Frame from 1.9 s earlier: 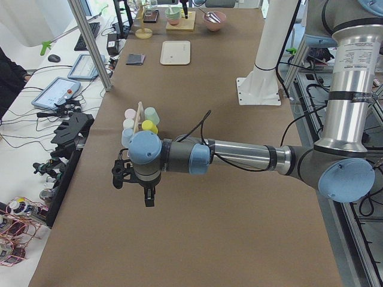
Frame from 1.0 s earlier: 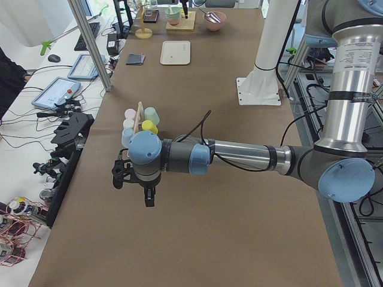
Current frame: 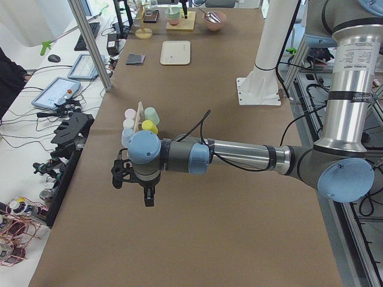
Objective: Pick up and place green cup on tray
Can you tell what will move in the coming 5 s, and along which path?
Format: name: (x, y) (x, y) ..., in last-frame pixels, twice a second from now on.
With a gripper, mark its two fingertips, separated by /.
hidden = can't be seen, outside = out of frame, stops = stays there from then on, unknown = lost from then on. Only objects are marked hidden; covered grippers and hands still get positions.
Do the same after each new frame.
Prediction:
robot's left gripper: (151, 201)/(151, 178) (151, 197)/(150, 174) (158, 164)/(154, 144) (168, 125)/(163, 108) (165, 105)/(167, 92) (168, 99)/(177, 92) (166, 96)/(181, 98) (167, 94)/(179, 103) (160, 88)/(169, 102) (159, 93)/(165, 106) (162, 98)/(166, 110)
robot's right gripper: (186, 18)/(185, 12) (187, 18)/(186, 12) (182, 22)/(182, 18) (178, 33)/(177, 29) (173, 36)/(172, 32) (173, 38)/(172, 35) (173, 40)/(173, 36) (173, 42)/(173, 39) (173, 43)/(173, 41) stops

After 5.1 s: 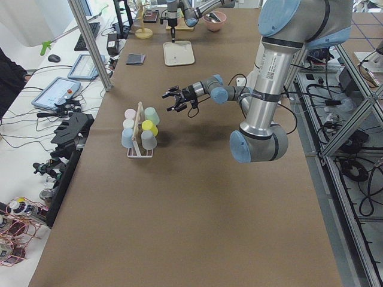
cream tray: (179, 53) (176, 57) (173, 61) (179, 72) (185, 82) (189, 88) stops
robot's left gripper: (162, 99)/(167, 110) (163, 106)/(167, 118) (164, 109)/(168, 121) (164, 107)/(167, 118) (162, 108)/(166, 119) (158, 108)/(161, 120) (153, 109)/(156, 121) (149, 108)/(153, 119) (148, 110)/(151, 120) (146, 112)/(149, 119) (146, 110)/(149, 118)
robot's right gripper: (173, 42)/(173, 42) (172, 43)/(172, 43) (171, 49)/(171, 49) (174, 60)/(174, 60) (183, 70)/(183, 69) (186, 73)/(186, 73) (185, 74)/(185, 74) (185, 75)/(185, 74) (185, 75)/(185, 74) (184, 75)/(184, 73) (179, 68)/(179, 61)

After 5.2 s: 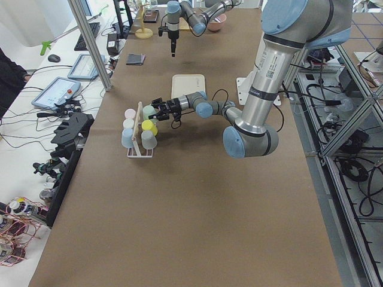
green cup: (150, 114) (150, 110) (149, 106) (147, 99) (147, 90) (153, 82) (159, 74) (167, 72) (177, 73) (184, 74) (187, 77)
robot's left gripper: (145, 109)/(148, 118) (145, 107)/(148, 115) (145, 102)/(148, 110) (141, 93)/(144, 102) (140, 82)/(143, 94) (147, 75)/(150, 87) (152, 74)/(159, 81) (161, 74)/(170, 75) (174, 78)/(182, 75) (184, 78)/(192, 75) (185, 81)/(193, 78)
robot's right gripper: (174, 58)/(174, 52) (172, 33)/(171, 27) (181, 12)/(180, 6) (192, 4)/outside (193, 3)/outside stops

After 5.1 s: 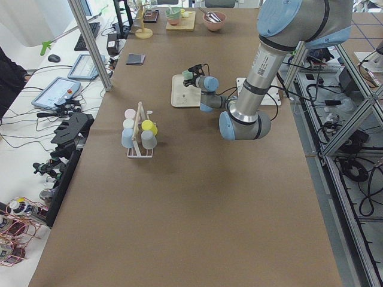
robot's left gripper: (185, 81)/(193, 78) (185, 81)/(193, 78) (185, 81)/(194, 78) (184, 80)/(195, 76) (184, 81)/(196, 77) (185, 75)/(197, 71) (184, 60)/(196, 56) (167, 46)/(180, 43) (142, 37)/(154, 36) (121, 51)/(133, 48) (112, 93)/(123, 83)

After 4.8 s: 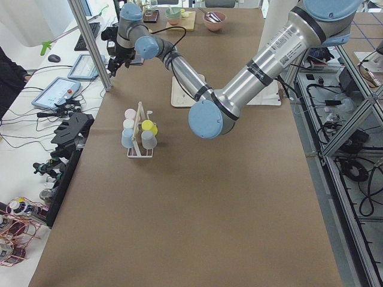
robot's left gripper: (114, 75)/(126, 68) (110, 120)/(120, 106) (109, 153)/(118, 136) (114, 183)/(123, 163) (137, 210)/(142, 188) (143, 203)/(147, 182) (152, 201)/(154, 179) (154, 206)/(155, 184) stops

